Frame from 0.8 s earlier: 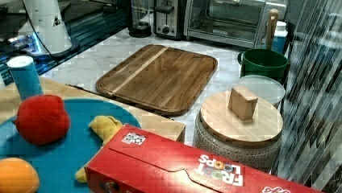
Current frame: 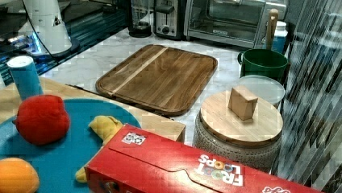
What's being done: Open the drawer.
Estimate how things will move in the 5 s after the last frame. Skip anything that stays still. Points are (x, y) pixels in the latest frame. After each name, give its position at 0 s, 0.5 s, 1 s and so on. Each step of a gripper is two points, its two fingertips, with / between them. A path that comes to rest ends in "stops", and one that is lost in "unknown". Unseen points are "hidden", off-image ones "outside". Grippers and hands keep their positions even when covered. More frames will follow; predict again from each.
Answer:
wooden drawer with black handle: (90, 134) (90, 134) (90, 134) (90, 134) (90, 134) (90, 134) (90, 134) (90, 134) (90, 134) (95, 129) (118, 106)
robot gripper: outside outside outside (113, 71)/(136, 59) (110, 78)/(134, 66) (108, 89)/(133, 78) (106, 100)/(131, 90) (104, 105)/(130, 96) (102, 105)/(128, 96) (110, 101)/(136, 92) (136, 82)/(155, 74)

